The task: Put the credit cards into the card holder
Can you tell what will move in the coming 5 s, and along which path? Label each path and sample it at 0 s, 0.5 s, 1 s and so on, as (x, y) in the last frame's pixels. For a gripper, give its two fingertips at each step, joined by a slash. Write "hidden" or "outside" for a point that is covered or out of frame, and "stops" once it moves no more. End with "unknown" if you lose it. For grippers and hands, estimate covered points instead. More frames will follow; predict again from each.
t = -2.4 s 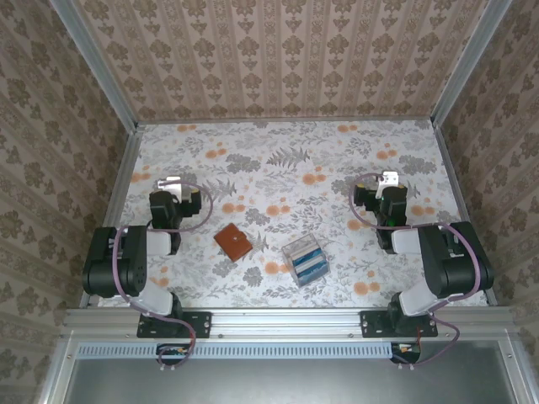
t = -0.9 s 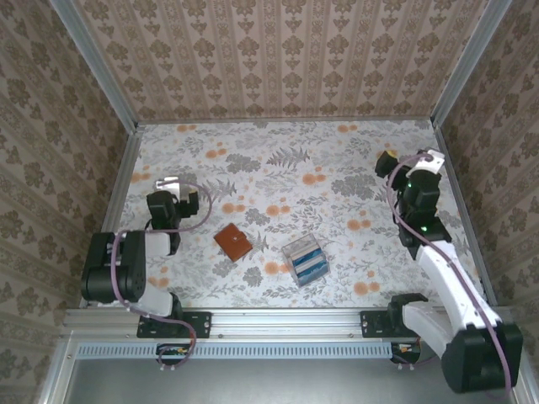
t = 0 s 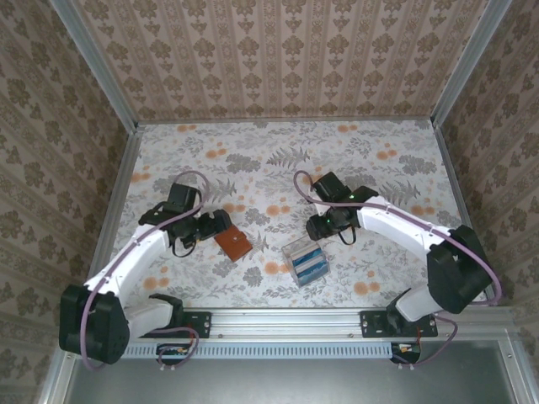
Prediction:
brown leather card holder: (233, 242) (233, 242) (233, 242) (233, 242) (233, 242) (233, 242) (237, 242) (255, 241) (269, 241) (275, 243) (277, 240)
clear plastic card box: (306, 260) (303, 260) (301, 261) (301, 261) (302, 240) (296, 214) (290, 193) stops
robot's left gripper: (202, 236)/(226, 225) (209, 250)/(233, 239) (210, 250)/(233, 238) (209, 252)/(232, 240) (211, 252)/(233, 239) (213, 254)/(235, 242) (214, 254)/(235, 242) (225, 248)/(233, 244) (261, 244)/(268, 243) (262, 249)/(269, 248) (265, 242)/(265, 242)
robot's right gripper: (312, 232)/(324, 228) (308, 237)/(315, 234) (303, 236)/(311, 232) (300, 239)/(305, 236) (302, 215)/(302, 215) (278, 179)/(279, 175) (278, 180)/(281, 166) (289, 205)/(301, 196) (297, 231)/(307, 230) (286, 245)/(295, 248) (283, 241)/(294, 243)

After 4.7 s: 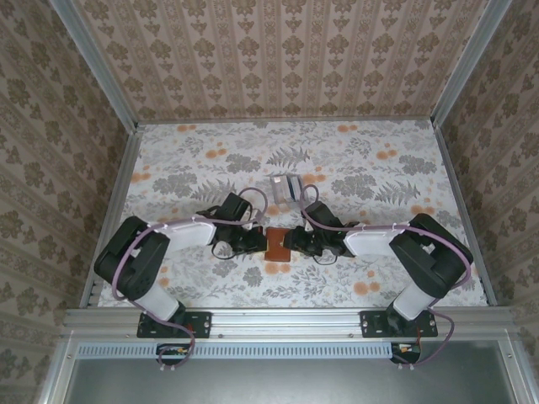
robot's left gripper: (266, 249)/(266, 249) (265, 243)/(265, 243) (267, 242)/(267, 242) (264, 243)/(265, 243) (269, 250)/(282, 246) (274, 246)/(275, 245) (267, 248)/(279, 243) (267, 245)/(282, 239) (263, 240)/(280, 234) (269, 238)/(286, 233) (269, 232)/(274, 230)
robot's right gripper: (284, 244)/(292, 247) (273, 232)/(285, 233) (281, 239)/(287, 239) (298, 242)/(298, 242) (287, 240)/(287, 240) (290, 239)/(291, 239) (299, 235)/(300, 235) (293, 231)/(293, 231) (293, 230)/(294, 230) (293, 230)/(293, 230) (300, 232)/(301, 232)

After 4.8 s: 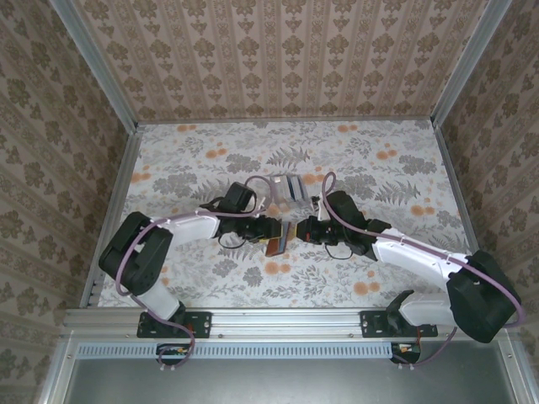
brown leather card holder: (278, 239) (285, 238) (285, 241) (276, 241) (280, 241) (284, 241) (288, 242) stops
robot's left gripper: (273, 237)/(281, 235) (266, 235)/(266, 235) (265, 241)/(265, 241) (265, 240)/(265, 240) (261, 236)/(261, 236) (264, 236)/(264, 236) (269, 236)/(269, 236) (268, 237)/(270, 235) (263, 243)/(275, 237) (269, 242)/(269, 242) (269, 242)/(270, 242)
robot's right gripper: (295, 232)/(295, 232) (308, 233)/(308, 233) (314, 228)/(325, 229) (285, 187)/(301, 186) (285, 199)/(301, 198) (279, 242)/(294, 241) (272, 245)/(284, 246) (284, 242)/(293, 243) (291, 243)/(302, 244) (297, 227)/(313, 226) (280, 185)/(299, 182)

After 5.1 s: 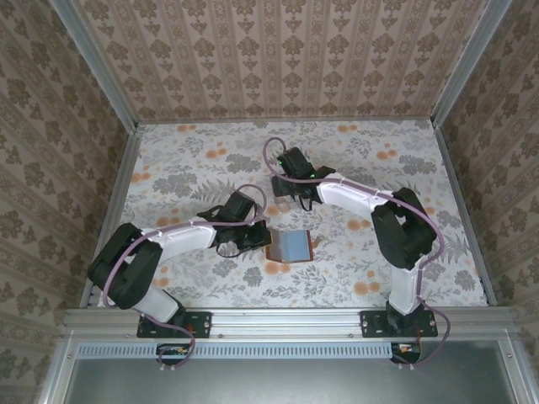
clear plastic card box: (291, 191) (293, 190) (299, 188) (306, 187) (315, 189) stops
orange credit card: hidden hidden hidden hidden hidden (304, 241) (298, 244) (295, 246) (291, 246) (285, 242) (286, 243)
robot's left gripper: (270, 242)/(270, 242) (269, 241)/(269, 241) (269, 241)/(269, 241) (270, 240)/(270, 240) (274, 238)/(276, 237) (267, 244)/(274, 241) (259, 245)/(259, 245) stops
robot's right gripper: (279, 185)/(298, 181) (292, 183)/(310, 178) (302, 179)/(313, 175) (308, 180)/(309, 180) (312, 202)/(312, 202) (304, 236)/(304, 236) (299, 236)/(299, 236) (297, 241)/(297, 241) (293, 239)/(293, 239) (287, 235)/(287, 235) (289, 236)/(290, 237)

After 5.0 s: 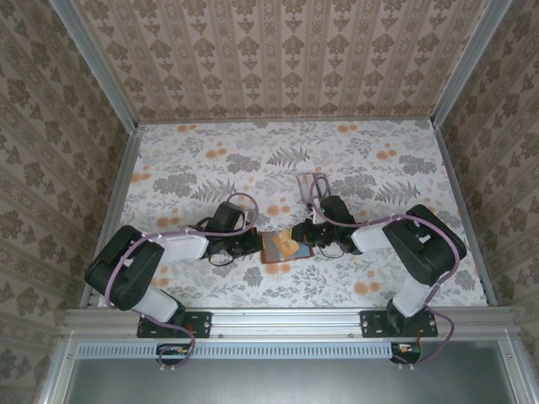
orange credit card: (286, 243) (286, 244) (279, 243) (276, 244) stops
robot's left gripper: (262, 247)/(262, 247) (263, 247)/(263, 247) (262, 247)/(262, 247) (262, 247)/(262, 247) (262, 247)/(264, 246) (264, 246)/(265, 245) (265, 245)/(266, 245) (265, 246)/(267, 245) (266, 247)/(268, 246) (266, 246)/(270, 245) (263, 243)/(275, 237)
robot's right gripper: (289, 236)/(290, 237) (289, 235)/(290, 236) (283, 237)/(284, 237) (286, 241)/(291, 242) (282, 246)/(283, 246) (281, 246)/(286, 246) (293, 244)/(304, 243) (293, 246)/(297, 246) (297, 243)/(298, 243) (293, 240)/(298, 241) (277, 245)/(284, 245)

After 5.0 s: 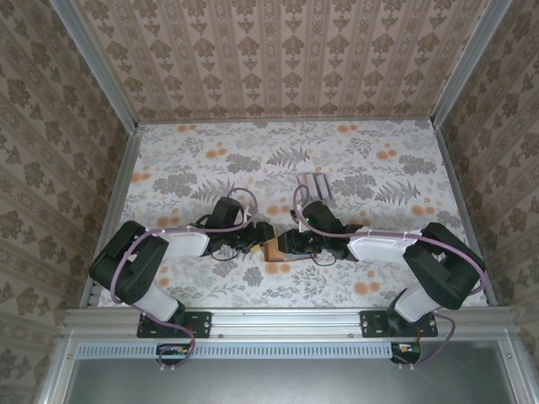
robot's left gripper: (263, 243)/(274, 236) (258, 242)/(269, 235) (262, 244)/(264, 243) stops
robot's right gripper: (277, 245)/(283, 245) (268, 245)/(277, 245) (286, 201)/(303, 198) (304, 187)/(324, 181) (311, 182)/(329, 176) (319, 180)/(330, 176) (324, 179)/(325, 179) (325, 177)/(326, 176) (323, 182)/(325, 180) (320, 185)/(331, 180) (322, 183)/(334, 176)

